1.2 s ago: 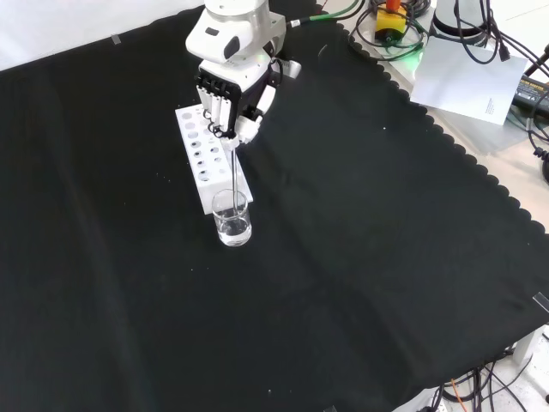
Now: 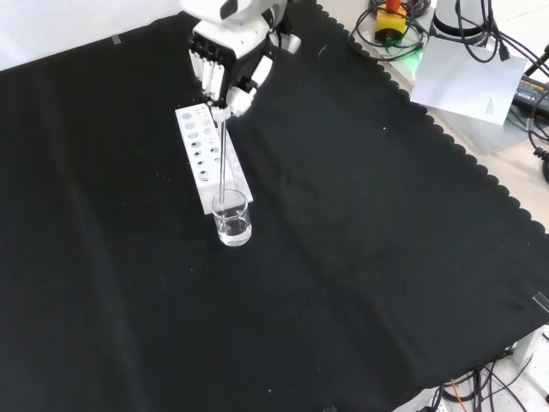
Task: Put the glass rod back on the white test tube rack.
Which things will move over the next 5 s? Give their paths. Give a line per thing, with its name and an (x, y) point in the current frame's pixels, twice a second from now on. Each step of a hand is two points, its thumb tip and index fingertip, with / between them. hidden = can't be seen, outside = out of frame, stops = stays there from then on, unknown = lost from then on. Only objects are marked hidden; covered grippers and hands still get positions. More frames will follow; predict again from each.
glass rod: (223, 155) (212, 126) (205, 98) (207, 85) (211, 80) (215, 84) (215, 88) (214, 94) (214, 105) (213, 116) (211, 119)
white five-fingered robot hand: (232, 108)/(220, 115) (222, 75)/(210, 81) (217, 46)/(203, 51) (218, 36)/(204, 40) (221, 32)/(208, 37) (224, 38)/(210, 43) (224, 43)/(210, 48) (223, 50)/(209, 54) (223, 62)/(209, 68) (221, 75)/(208, 80) (217, 80)/(203, 85)

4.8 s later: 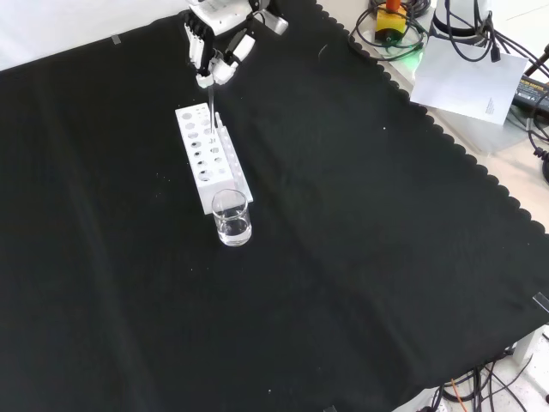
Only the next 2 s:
white five-fingered robot hand: (219, 77)/(205, 82) (214, 83)/(201, 88) (211, 87)/(197, 93) (209, 87)/(196, 93) (212, 79)/(163, 79)

